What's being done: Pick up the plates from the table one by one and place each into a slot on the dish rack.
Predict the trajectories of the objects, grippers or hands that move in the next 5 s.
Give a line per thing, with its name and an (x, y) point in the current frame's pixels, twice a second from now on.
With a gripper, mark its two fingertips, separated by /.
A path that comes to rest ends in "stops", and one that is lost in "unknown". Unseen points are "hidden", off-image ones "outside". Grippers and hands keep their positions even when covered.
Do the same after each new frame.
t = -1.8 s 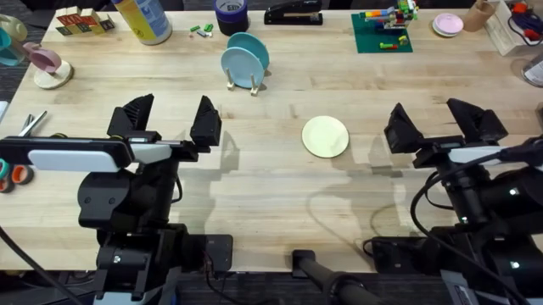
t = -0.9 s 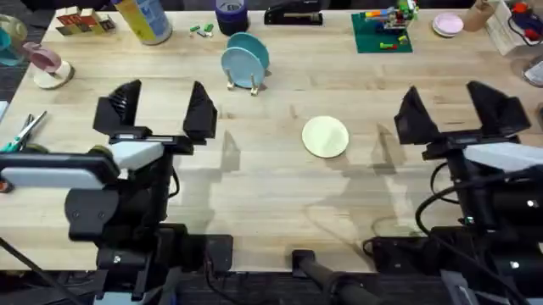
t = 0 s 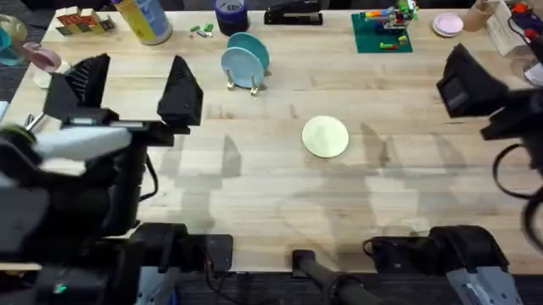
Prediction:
robot's left gripper: (105, 55)/(172, 56) (114, 34)/(176, 29) (155, 66)/(207, 58) (177, 82)/(222, 73) (202, 90)/(242, 76) (254, 75)/(254, 75) (286, 62)/(286, 62) (318, 77)/(318, 77) (308, 112)/(308, 112) (308, 122)/(308, 122) (315, 129)/(315, 129)
robot's right gripper: (464, 48)/(535, 43) (447, 59)/(511, 55) (418, 95)/(469, 94) (413, 94)/(464, 93) stops

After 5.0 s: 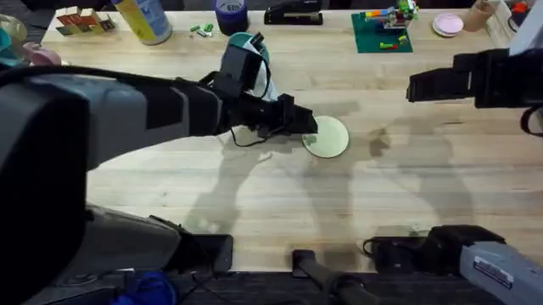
robot's right gripper: (414, 94)/(464, 93) (414, 94)/(464, 93) (414, 94)/(464, 93) (414, 94)/(464, 93) (387, 97)/(426, 100) (365, 94)/(390, 104) (350, 108)/(369, 119) (335, 119)/(353, 125) (325, 127)/(343, 131) (338, 129)/(338, 129) (338, 129)/(338, 129)

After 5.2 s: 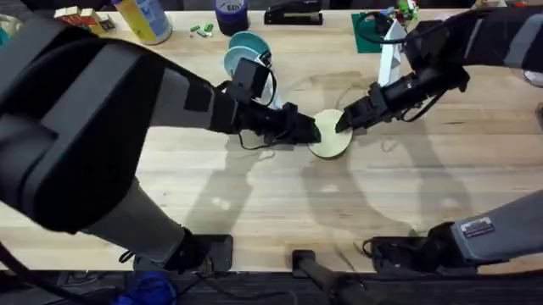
cream plate: (329, 133) (339, 99) (353, 70) (344, 49) (334, 27) (325, 5) (322, 0) hidden hidden hidden (266, 0)
robot's left gripper: (318, 138)/(318, 138) (311, 116)/(311, 116) (284, 126)/(284, 126) (253, 103)/(255, 103) (202, 79)/(253, 87) (189, 72)/(245, 82) (179, 72)/(237, 82) stops
robot's right gripper: (339, 130)/(339, 130) (352, 96)/(352, 96) (367, 67)/(367, 67) (380, 46)/(380, 46) (364, 18)/(364, 18) outside outside outside outside outside outside

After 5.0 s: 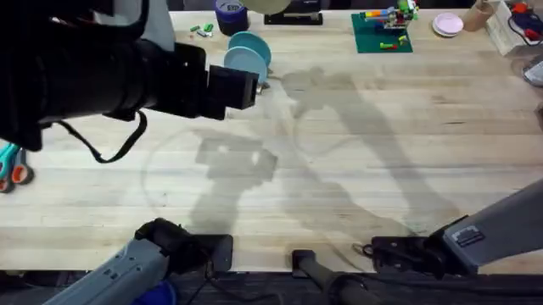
cream plate: (266, 0) (269, 0) (266, 0) (255, 8) (254, 18) (253, 28) (253, 38) (252, 48) (249, 44) (246, 29) (247, 35)
robot's right gripper: outside outside outside outside (262, 13)/(262, 13) (262, 27)/(262, 27) (260, 34)/(260, 34) (259, 40)/(259, 40) (257, 38)/(257, 38) (253, 23)/(253, 23) (253, 27)/(253, 27)

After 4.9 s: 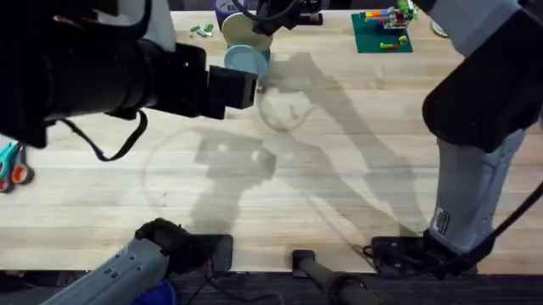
cream plate: (248, 35) (243, 35) (244, 53) (243, 47) (242, 23) (241, 22) (241, 23) (244, 18) (246, 16) (245, 21) (244, 25)
robot's right gripper: (254, 26)/(254, 26) (250, 27)/(250, 27) (251, 43)/(251, 43) (250, 38)/(250, 38) (248, 12)/(248, 12) (247, 15)/(247, 15) (249, 15)/(249, 15) (252, 0)/(252, 0) (254, 6)/(254, 6) (253, 6)/(253, 6) (251, 10)/(251, 10)

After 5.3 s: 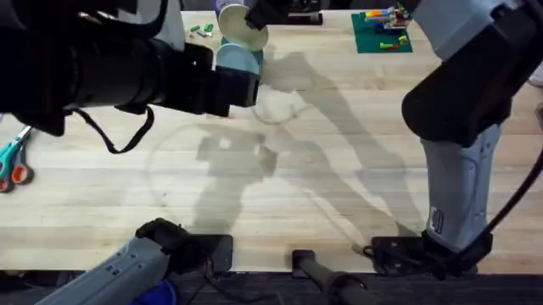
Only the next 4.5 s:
cream plate: (243, 28) (243, 37) (241, 45) (240, 53) stops
robot's right gripper: (251, 21)/(251, 21) (249, 25)/(249, 25) (246, 40)/(246, 40) (246, 41)/(247, 39) (245, 41)/(247, 38) (248, 44)/(255, 28) (254, 25)/outside outside (298, 6)/outside (317, 27)/outside

